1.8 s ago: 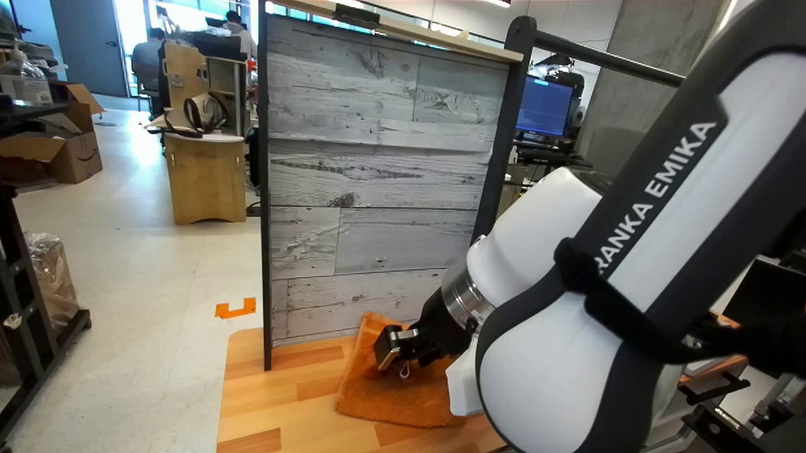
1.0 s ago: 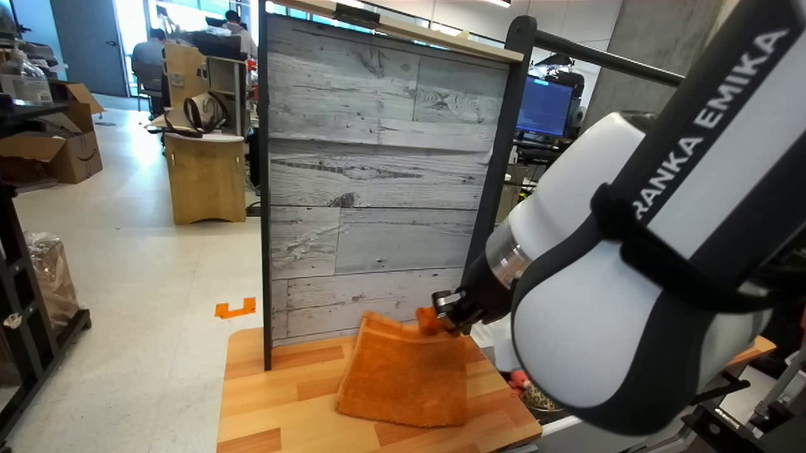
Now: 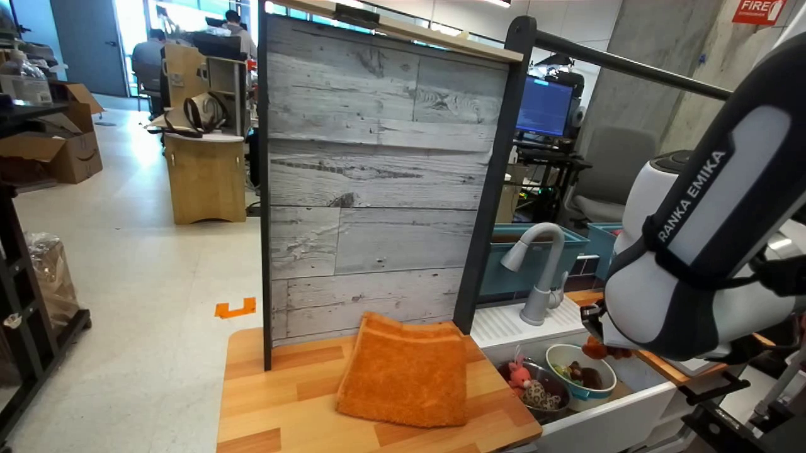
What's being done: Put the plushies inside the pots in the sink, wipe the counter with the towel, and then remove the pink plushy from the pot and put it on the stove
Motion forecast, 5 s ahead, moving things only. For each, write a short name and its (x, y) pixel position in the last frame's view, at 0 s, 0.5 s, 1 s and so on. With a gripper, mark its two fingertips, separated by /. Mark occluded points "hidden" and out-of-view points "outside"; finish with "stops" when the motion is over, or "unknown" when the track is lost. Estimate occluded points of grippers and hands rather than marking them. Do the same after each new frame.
orange-brown plushy: (602, 349) (594, 360) (587, 371) stops
orange towel: (404, 371) (404, 371) (404, 371) (404, 371) (404, 371) (401, 375) (391, 385) (354, 404) (280, 426) (406, 362) (424, 367)
gripper: (620, 351)/(611, 350) (617, 345)/(590, 343) (566, 299)/(509, 289) (529, 272)/(473, 257) (492, 327)/(435, 316) (438, 367)/(385, 358) (446, 387)/(390, 380) (400, 391)/(342, 395) (342, 413)/(277, 411) (451, 354)/(403, 348) (448, 366)/(397, 368)

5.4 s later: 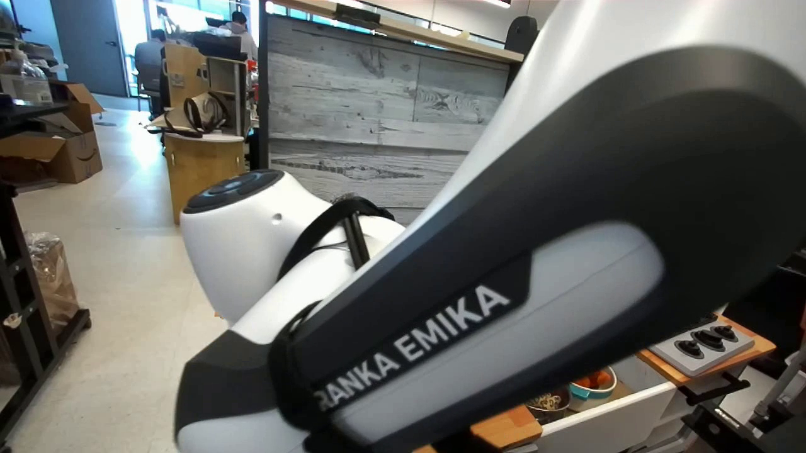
orange towel: hidden (371, 408) (452, 375) (361, 430) (365, 432) (473, 390) (426, 419) (409, 427) (457, 383) (404, 400) (369, 417)
gripper: (368, 426)/(301, 438) (409, 399)/(351, 402) (482, 366)/(432, 367) (399, 424)/(334, 429) (392, 449)/(325, 443) (507, 398)/(454, 385) (447, 435)/(385, 435) outside (498, 375)/(448, 374) (443, 380)/(391, 385) (356, 414)/(291, 429)

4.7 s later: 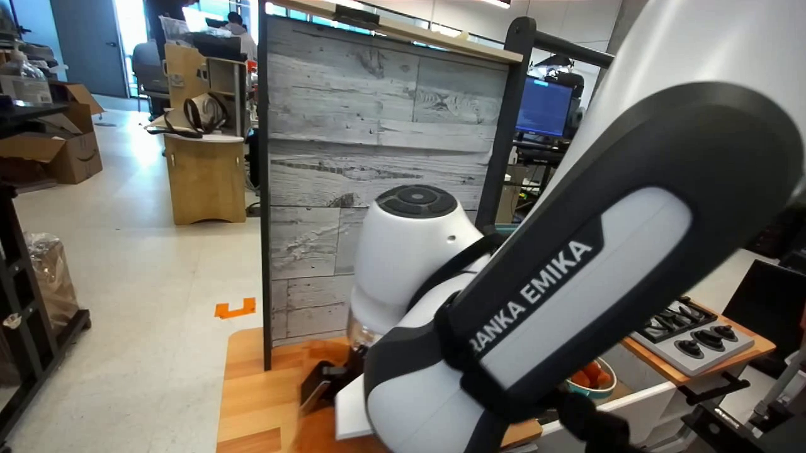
orange towel: (370, 416) (368, 417) (367, 418) (338, 427) (351, 419) (434, 384) (412, 398) (398, 406) (474, 362) (458, 366) (405, 375)
gripper: (400, 398)/(341, 409) (378, 396)/(318, 406) (467, 350)/(419, 353) (370, 425)/(302, 438) (382, 447)/(312, 451) (494, 374)/(443, 368) (427, 418)/(365, 423) (418, 410)/(358, 417) (517, 356)/(469, 358) (480, 364)/(430, 374) (395, 381)/(363, 386)

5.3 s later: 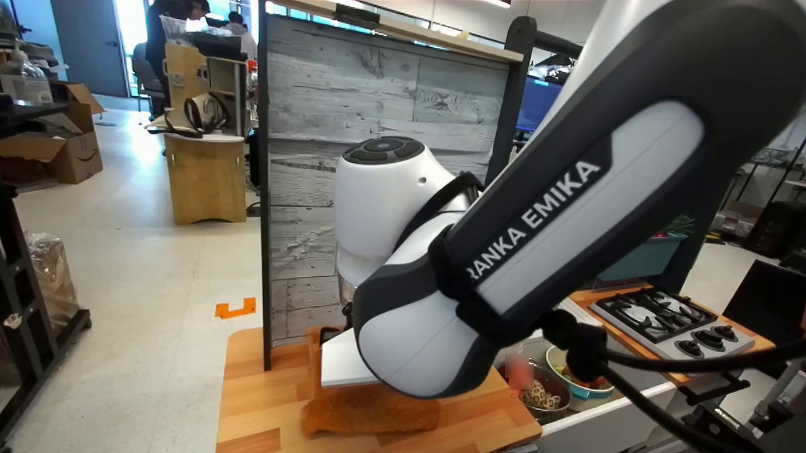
pink plushy: (518, 375) (518, 375) (518, 375) (518, 375) (518, 375) (518, 375) (518, 375) (518, 374) (524, 351) (581, 294) (658, 302)
gripper: (396, 370)/(354, 376) (440, 299)/(383, 301) (565, 307)/(511, 310) (558, 310)/(503, 314) (580, 338)/(528, 346) (556, 354)/(510, 357) (528, 356)/(508, 356) (512, 355)/(511, 355) (514, 316)/(513, 316) (590, 265)/(589, 264) (663, 274)/(662, 274)

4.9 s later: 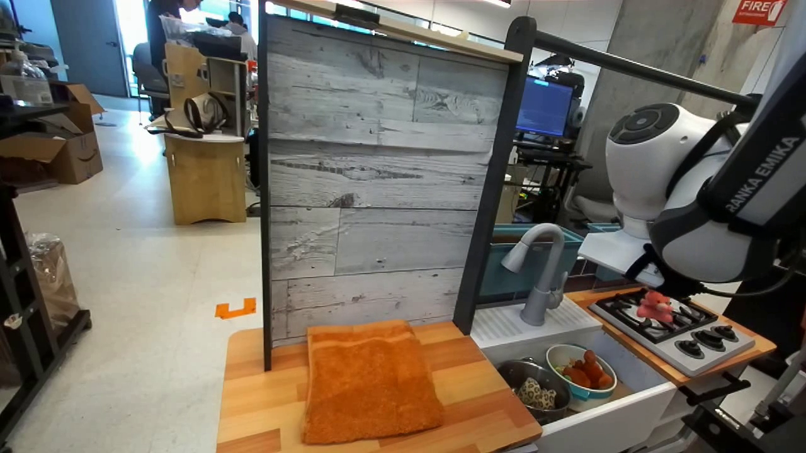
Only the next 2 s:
pink plushy: (655, 306) (675, 278) (678, 284) (663, 300) (657, 305)
gripper: (658, 276)/(657, 275) (692, 253)/(691, 253) (707, 247)/(706, 247) (706, 254)/(700, 241) (680, 254)/(658, 225)

